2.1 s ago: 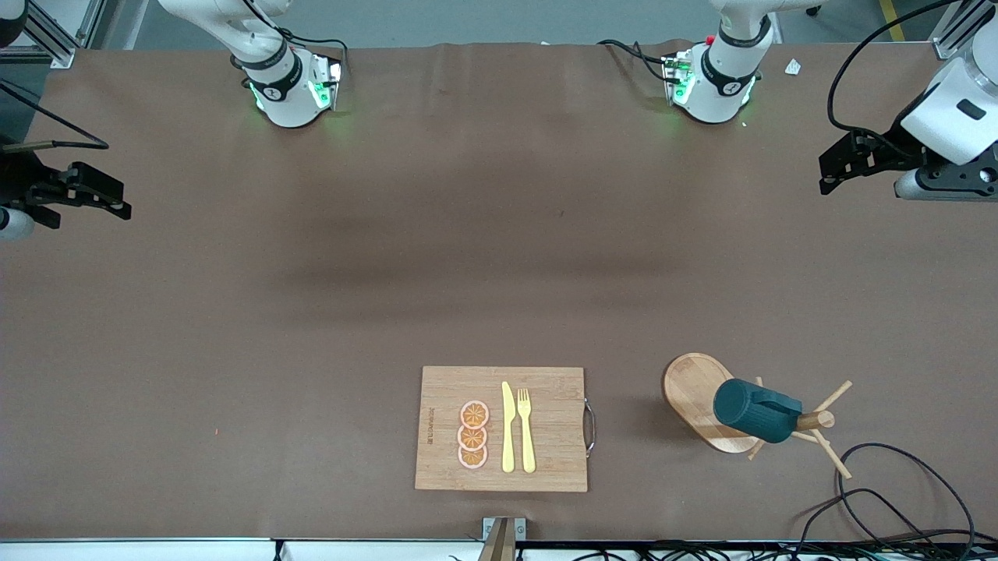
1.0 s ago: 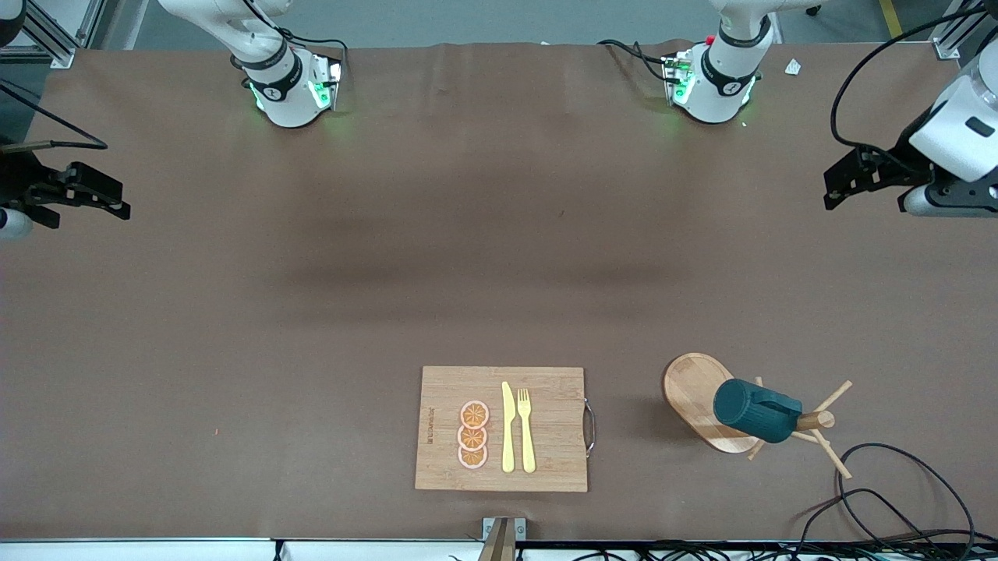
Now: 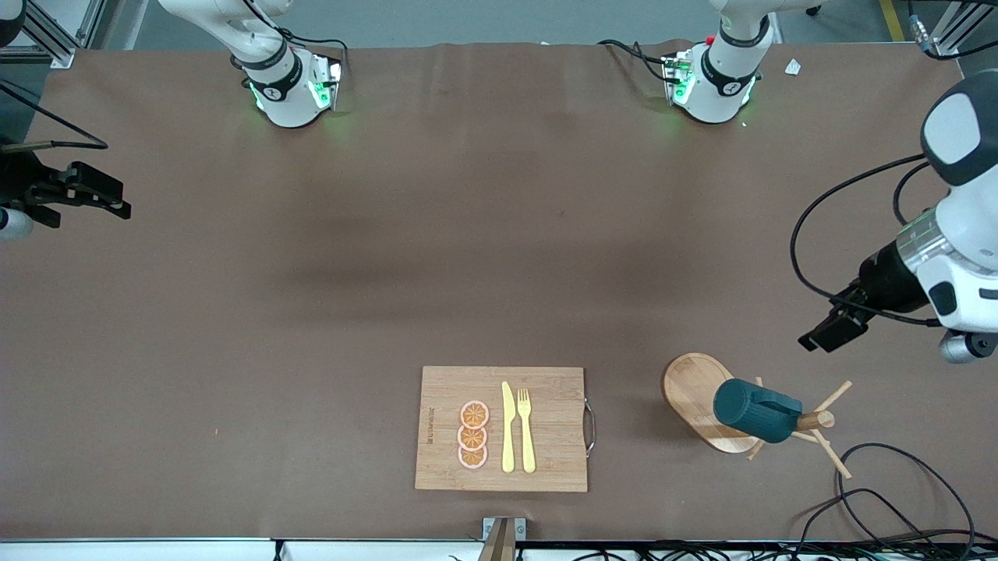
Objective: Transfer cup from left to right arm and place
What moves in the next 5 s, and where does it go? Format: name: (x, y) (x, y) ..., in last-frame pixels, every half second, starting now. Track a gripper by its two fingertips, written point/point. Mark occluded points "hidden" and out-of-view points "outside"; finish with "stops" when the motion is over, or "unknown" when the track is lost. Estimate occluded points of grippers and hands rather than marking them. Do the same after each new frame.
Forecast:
dark teal cup: (756, 410) (756, 410) (756, 410) (756, 410) (755, 408) (754, 407) (755, 409) (708, 374) (660, 339) (610, 307) (549, 290)
robot's left gripper: (806, 345)/(833, 308) (797, 379)/(806, 331) (787, 411)/(786, 361) (774, 423)/(771, 374) (762, 427)/(758, 379) (757, 429)/(753, 387) (762, 432)/(758, 390) (755, 406)/(755, 362) (687, 360)/(707, 323) (590, 317)/(627, 291) (522, 289)/(564, 274)

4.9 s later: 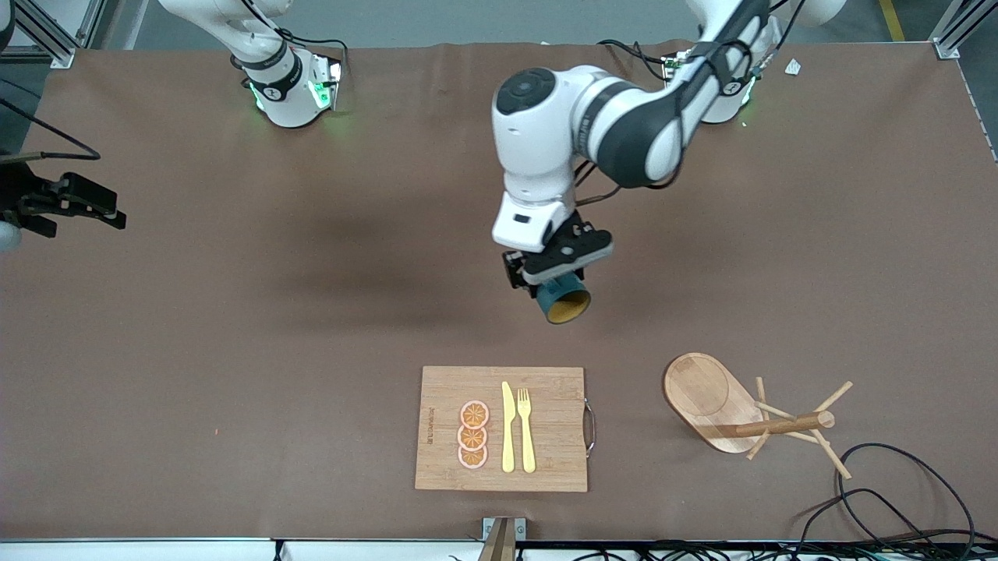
dark teal cup: (560, 293) (514, 281) (471, 272) (453, 277) (444, 278) stops
robot's left gripper: (533, 293)/(576, 277) (492, 284)/(533, 271) (453, 273)/(491, 265) (437, 277)/(473, 275) (421, 277)/(457, 282) (423, 276)/(457, 282) (422, 258)/(460, 265) (420, 205)/(457, 205) (426, 176)/(464, 166) (445, 143)/(486, 124) (483, 129)/(527, 103)
robot's right gripper: (58, 231)/(122, 223) (50, 240)/(112, 233) (51, 242)/(110, 236) (37, 246)/(100, 243) (72, 258)/(131, 256) (71, 256)/(131, 255) (86, 263)/(143, 266) (212, 264)/(265, 274) (273, 281)/(319, 290) (322, 287)/(366, 293) (371, 277)/(412, 282)

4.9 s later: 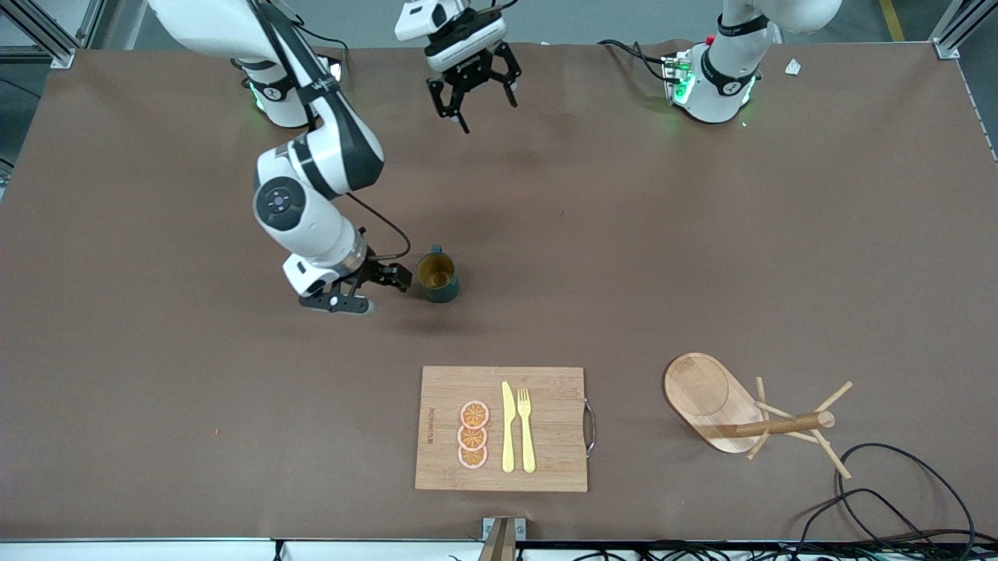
dark teal cup: (438, 277) (438, 277) (438, 277) (440, 278) (435, 278) (393, 282) (330, 287) (276, 289) (244, 290) (235, 290) (231, 291)
robot's left gripper: (470, 131)/(514, 107) (529, 144)/(574, 112) (622, 187)/(674, 152) (707, 231)/(767, 199) (762, 252)/(824, 228) (818, 249)/(883, 231) (861, 215)/(930, 211) (841, 186)/(911, 187) (849, 182)/(920, 186) (852, 185)/(925, 189) (867, 173)/(942, 176)
robot's right gripper: (362, 283)/(403, 287) (391, 263)/(429, 276) (402, 257)/(435, 273) (419, 264)/(428, 269) (421, 268)/(422, 268) (372, 282)/(374, 281) (306, 295)/(307, 294) (241, 300)/(243, 299) (223, 301)/(225, 300) (206, 299)/(207, 297) (200, 301)/(208, 294)

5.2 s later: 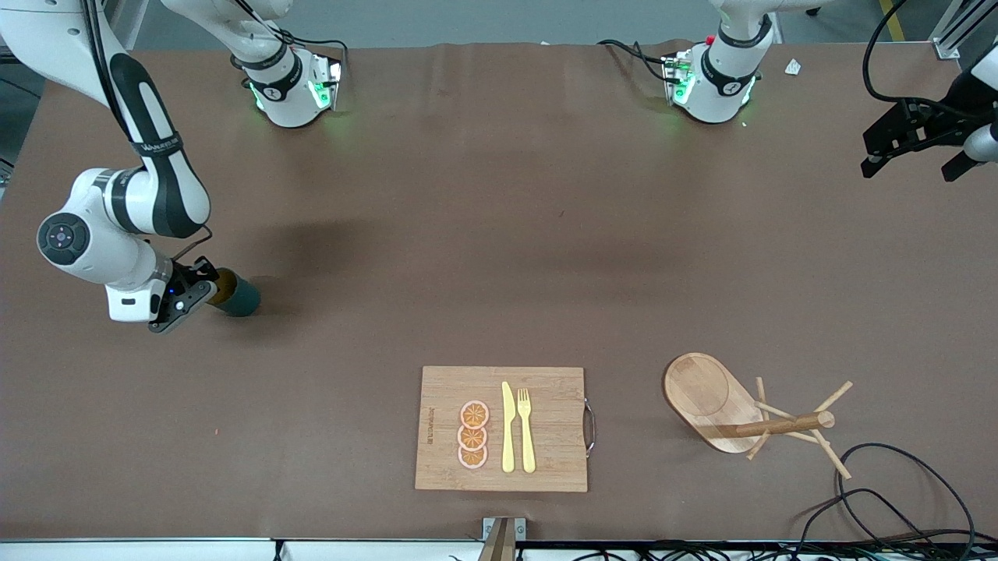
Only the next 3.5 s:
robot's left gripper: (866, 174)/(941, 177) (849, 179)/(921, 183) (831, 179)/(900, 184) stops
robot's right gripper: (192, 304)/(211, 288) (162, 304)/(202, 278) (131, 262)/(182, 248) (96, 232)/(155, 224) (56, 209)/(121, 207) (34, 206)/(100, 210) (38, 199)/(103, 198) (50, 176)/(112, 174)

